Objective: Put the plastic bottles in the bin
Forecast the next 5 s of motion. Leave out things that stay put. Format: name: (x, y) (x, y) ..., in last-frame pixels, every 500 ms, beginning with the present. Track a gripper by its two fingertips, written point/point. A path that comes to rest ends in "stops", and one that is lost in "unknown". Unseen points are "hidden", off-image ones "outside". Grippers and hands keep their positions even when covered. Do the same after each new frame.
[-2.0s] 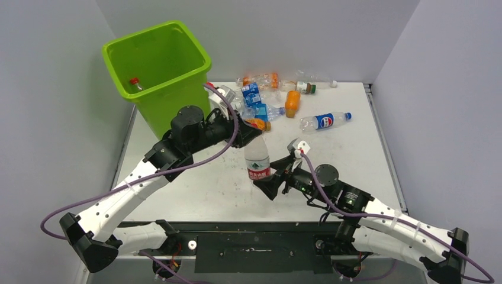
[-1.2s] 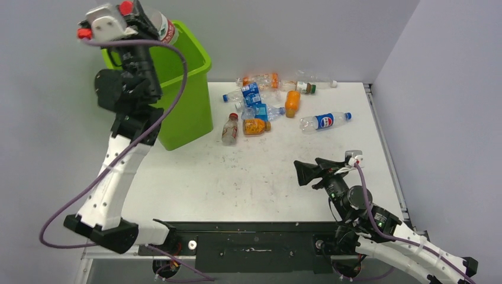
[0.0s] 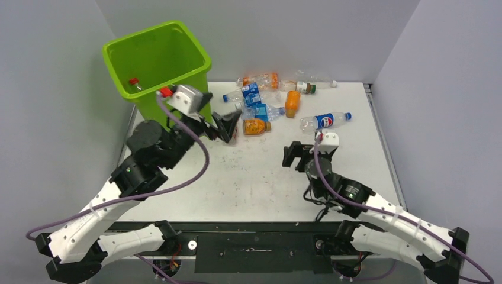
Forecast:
Pepsi bottle: (324, 121) (324, 121) (324, 121) (324, 121) (324, 121) (323, 122) (296, 133) (273, 152) (266, 162) (262, 165) (262, 164)
robot's left gripper: (216, 94)/(244, 110) (217, 153)/(239, 166) (214, 153)/(236, 164) (214, 153)/(236, 164) (214, 153)/(236, 164) (213, 153)/(236, 164) (213, 154)/(235, 164) (239, 142)/(255, 154) (254, 143)/(268, 154) (260, 148)/(266, 154) (252, 142)/(265, 155)
robot's right gripper: (286, 147)/(311, 148) (326, 121)/(338, 137) (322, 112)/(331, 129) (320, 113)/(328, 130) (318, 115)/(325, 128) (317, 123)/(321, 131) (287, 123)/(295, 124) (268, 167)/(273, 158) (261, 177)/(264, 167) (257, 179)/(262, 166) (257, 175)/(261, 168)

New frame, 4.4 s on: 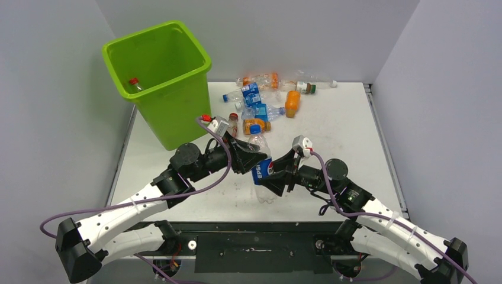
Pepsi bottle: (262, 165) (262, 164) (261, 163) (261, 162) (260, 161) (241, 146) (191, 107) (141, 68) (137, 67) hidden (147, 91)
robot's left gripper: (261, 148)/(266, 154) (254, 144)/(267, 157) (241, 111)/(258, 120) (254, 129)/(266, 134) (261, 135)/(268, 139) (239, 115)/(245, 117) (118, 25)/(131, 23) (127, 34)/(136, 31) (117, 42)/(144, 30) (181, 31)/(218, 36) (229, 140)/(249, 154)
robot's right gripper: (258, 179)/(263, 166) (256, 175)/(260, 168) (260, 175)/(265, 168) (259, 177)/(264, 170) (259, 178)/(264, 170) (258, 177)/(272, 159) (276, 162)/(293, 151) (278, 166)/(296, 159) (277, 167)/(296, 160) (279, 164)/(299, 160) (283, 151)/(304, 154)

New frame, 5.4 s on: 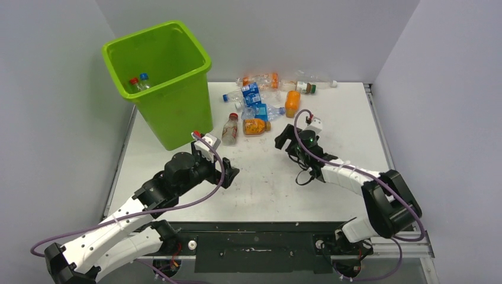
short orange patterned bottle: (256, 126) (256, 126) (255, 128) (252, 137) (247, 144) (246, 146) (246, 146) (248, 147) (254, 145) (263, 140) (272, 135)
robot's left gripper: (218, 157)/(238, 169) (210, 156)/(232, 165) (210, 156)/(232, 165) (210, 156)/(232, 165) (211, 156)/(232, 165) (211, 156)/(232, 165) (211, 156)/(233, 166) (211, 157)/(233, 166) (210, 156)/(232, 165) (240, 154)/(252, 165) (255, 145)/(264, 159)
robot's right gripper: (277, 139)/(295, 145) (265, 115)/(282, 123) (257, 115)/(275, 121) (255, 125)/(272, 130) (253, 136)/(272, 135) (249, 134)/(267, 129) (237, 143)/(253, 132) (238, 151)/(252, 140) (251, 148)/(263, 142) (264, 132)/(271, 128) (268, 134)/(268, 130)

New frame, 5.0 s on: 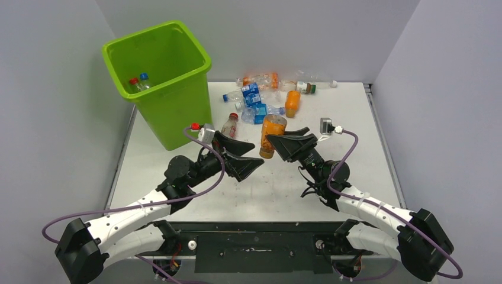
short orange patterned bottle: (272, 135) (270, 136) (259, 132) (220, 108) (151, 59) (126, 49) hidden hidden hidden hidden hidden
small clear bottle with red cap: (228, 129) (228, 129) (228, 129) (228, 129) (228, 129) (228, 129) (228, 129) (228, 129) (228, 129) (230, 129) (243, 134)
robot's left gripper: (254, 145)/(263, 159) (263, 145)/(271, 155) (263, 150)/(268, 155) (225, 124)/(233, 130) (140, 64)/(154, 62) (125, 65)/(135, 59) (174, 73)/(203, 73) (182, 139)/(206, 146) (178, 146)/(201, 152) stops
robot's right gripper: (268, 134)/(268, 129) (265, 138)/(264, 133) (259, 141)/(261, 132) (290, 134)/(307, 118) (304, 147)/(326, 148) (307, 154)/(329, 158) (288, 154)/(309, 155) (237, 137)/(256, 138) (224, 131)/(241, 136) (223, 130)/(237, 134) (240, 144)/(249, 145)

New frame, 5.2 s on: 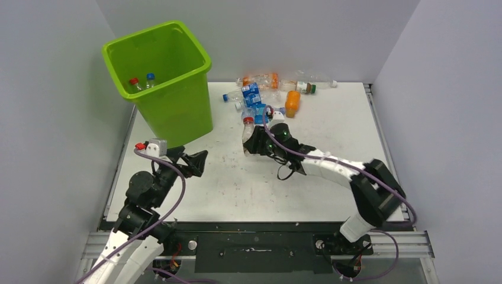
small clear bottle with red cap: (249, 137) (259, 159) (272, 164) (272, 162) (260, 154) (248, 146) (239, 140) hidden (187, 68) hidden hidden
robot's left gripper: (185, 146)/(207, 150) (226, 143)/(237, 147) (251, 141)/(261, 152) (263, 145)/(277, 156) (268, 146)/(279, 155) (270, 148)/(276, 154) (225, 113)/(235, 123) (146, 40)/(160, 40) (156, 23)/(173, 22) (177, 27)/(214, 32) (219, 131)/(242, 144)
robot's right gripper: (246, 145)/(255, 144) (262, 170)/(271, 162) (268, 176)/(276, 167) (267, 176)/(276, 167) (265, 177)/(274, 169) (257, 180)/(274, 164) (262, 169)/(281, 155) (277, 163)/(300, 157) (278, 163)/(301, 158) (274, 164)/(298, 158) (288, 135)/(309, 141)

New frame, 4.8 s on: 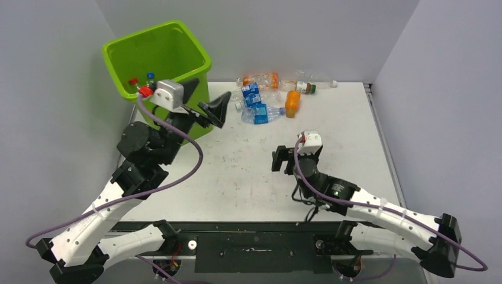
orange bottle with barcode: (293, 104) (293, 104) (293, 104) (293, 104) (294, 104) (300, 102) (291, 132) (285, 140) (277, 145) (264, 150) (251, 155)
robot's left gripper: (202, 78)/(232, 91) (212, 149)/(234, 161) (211, 149)/(233, 161) (213, 150)/(235, 161) (214, 151)/(236, 162) (215, 150)/(236, 159) (242, 150)/(255, 160) (267, 154)/(276, 169) (275, 155)/(281, 167) (272, 158)/(276, 166) (229, 142)/(235, 153)
robot's right gripper: (274, 152)/(299, 151) (290, 124)/(308, 133) (289, 98)/(307, 106) (286, 95)/(304, 100) (288, 101)/(300, 104) (294, 96)/(306, 103) (281, 128)/(289, 125) (277, 135)/(280, 129) (270, 142)/(272, 135) (264, 143)/(270, 134) (274, 143)/(291, 127)

